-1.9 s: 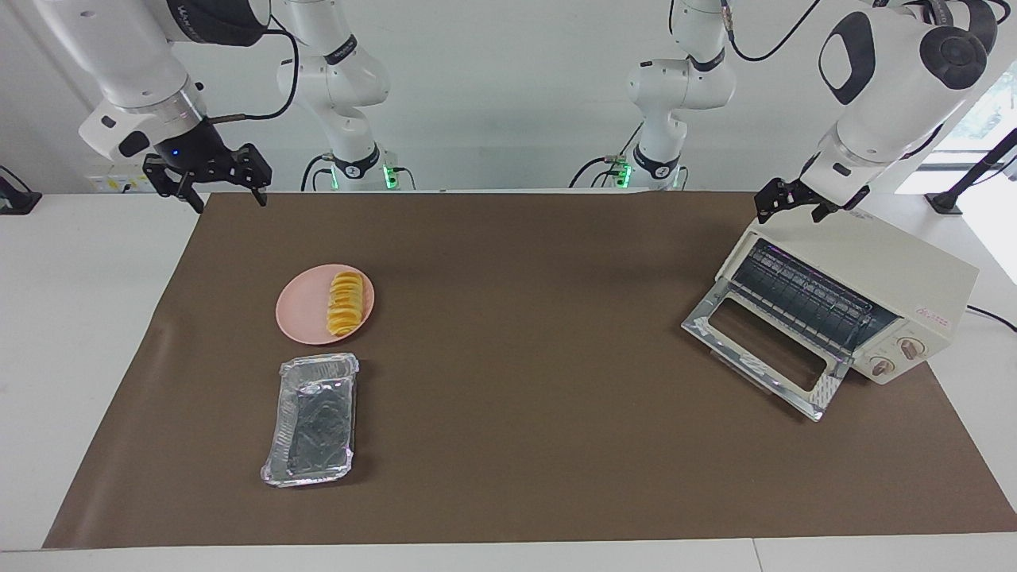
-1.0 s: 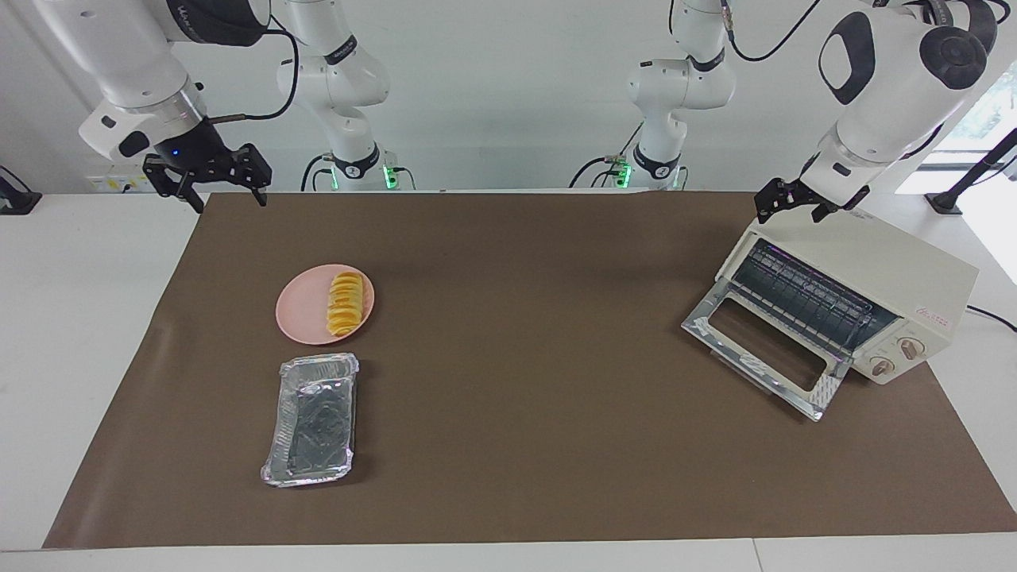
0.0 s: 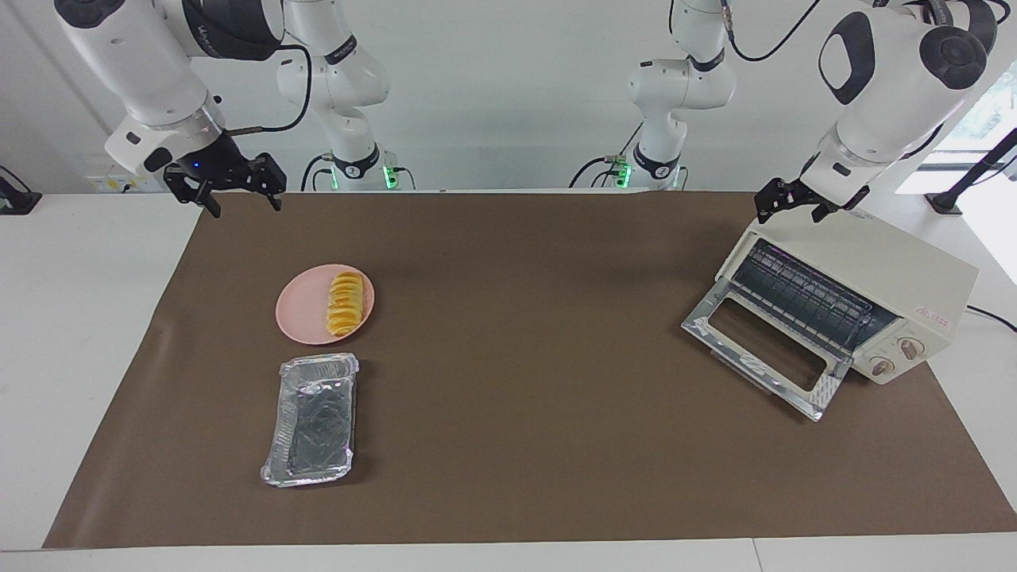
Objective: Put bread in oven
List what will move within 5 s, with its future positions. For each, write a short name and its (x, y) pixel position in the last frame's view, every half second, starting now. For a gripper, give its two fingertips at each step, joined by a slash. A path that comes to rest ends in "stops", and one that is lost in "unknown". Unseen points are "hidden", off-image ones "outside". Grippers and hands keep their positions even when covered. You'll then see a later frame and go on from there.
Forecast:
yellow ridged bread loaf: (345, 304) (345, 304) (345, 304) (345, 304) (345, 304) (345, 304) (345, 304) (341, 300) (334, 296) (317, 331) (321, 392)
robot's right gripper: (220, 213)/(276, 207) (283, 232)/(332, 226) (310, 260)/(353, 254) (314, 293)/(357, 287) (316, 302)/(359, 296) (317, 309)/(360, 302) (322, 315)/(363, 309) (338, 317)/(351, 314) (327, 306)/(334, 305) (309, 343)/(317, 342) (313, 412)/(321, 410)

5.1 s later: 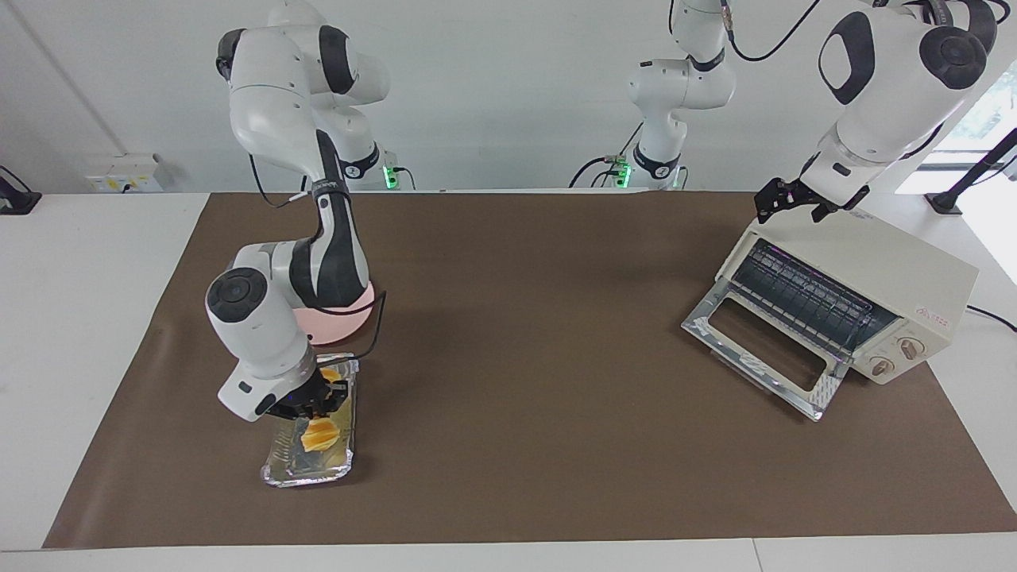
yellow ridged bread loaf: (323, 408) (320, 416) (317, 418) (315, 419) (313, 419) (318, 410) (324, 398) (359, 364) (483, 317) (565, 312) (567, 327)
aluminium foil tray: (313, 419) (313, 419) (313, 419) (313, 419) (313, 419) (319, 411) (326, 399) (361, 364) (491, 315) (575, 307) (577, 325)
robot's right gripper: (317, 422)/(324, 421) (314, 428)/(330, 425) (271, 415)/(322, 407) (248, 422)/(301, 411) (257, 427)/(304, 417) (280, 425)/(287, 423) (284, 421)/(285, 421) (323, 368)/(324, 368) (469, 301)/(470, 301) (539, 305)/(540, 305) (545, 325)/(546, 325)

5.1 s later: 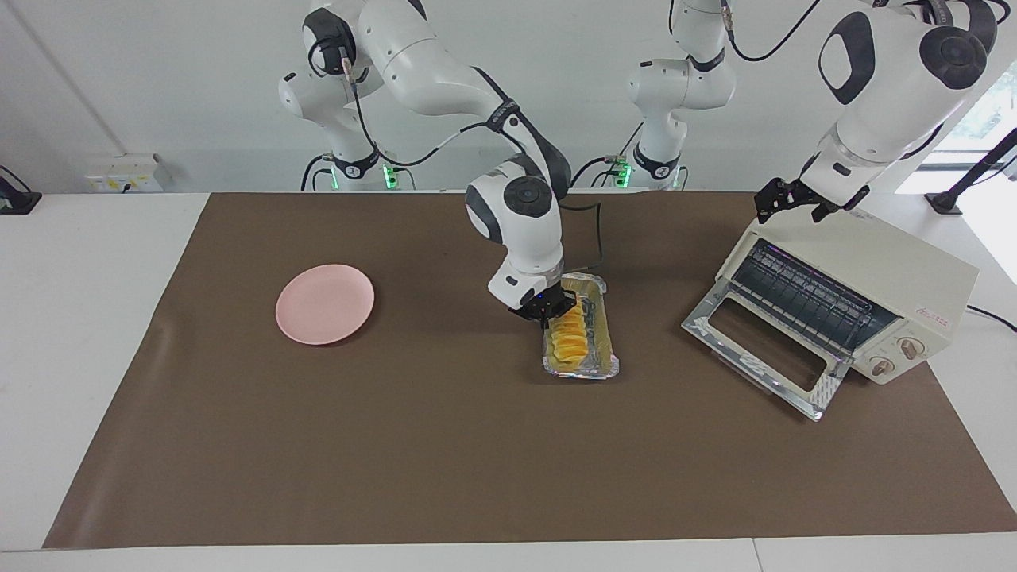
yellow ridged bread loaf: (567, 329) (563, 327) (563, 327) (563, 327) (563, 327) (562, 327) (558, 329) (610, 327) (732, 320) (805, 310) (813, 306)
aluminium foil tray: (577, 327) (570, 324) (570, 324) (570, 324) (570, 324) (570, 324) (564, 326) (615, 324) (737, 318) (809, 309) (815, 306)
robot's left gripper: (765, 220)/(816, 217) (765, 220)/(816, 217) (764, 220)/(816, 218) (759, 214)/(813, 210) (630, 280)/(677, 273) (538, 338)/(579, 328) (520, 339)/(539, 333) (590, 342)/(591, 342) (731, 350)/(732, 349) (799, 338)/(800, 337) (800, 332)/(801, 331)
robot's right gripper: (544, 327)/(545, 327) (527, 324)/(549, 322) (427, 319)/(477, 318) (281, 296)/(336, 288) (224, 230)/(284, 223) (218, 210)/(276, 204) stops

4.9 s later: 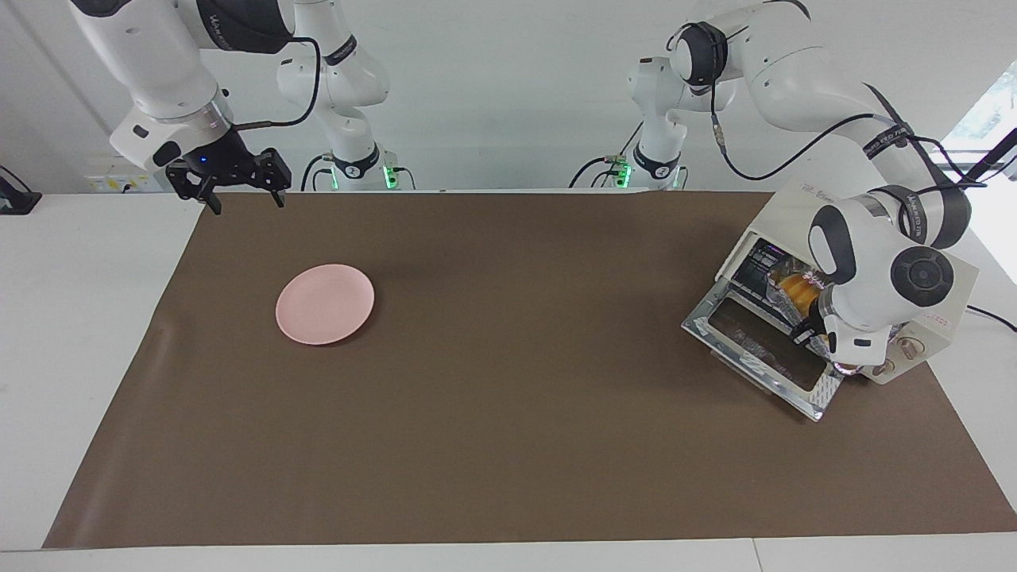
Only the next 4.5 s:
yellow ridged bread loaf: (822, 305) (794, 306) (808, 297) stops
aluminium foil tray: (823, 307) (797, 303) (809, 297) stops
robot's left gripper: (804, 330)/(805, 330) (782, 332)/(783, 332) (807, 321)/(807, 320) (805, 319)/(812, 312) (804, 340)/(833, 308) (806, 293)/(849, 270) (797, 220)/(848, 211) (783, 210)/(832, 204) (782, 203)/(831, 198) (774, 205)/(825, 203)

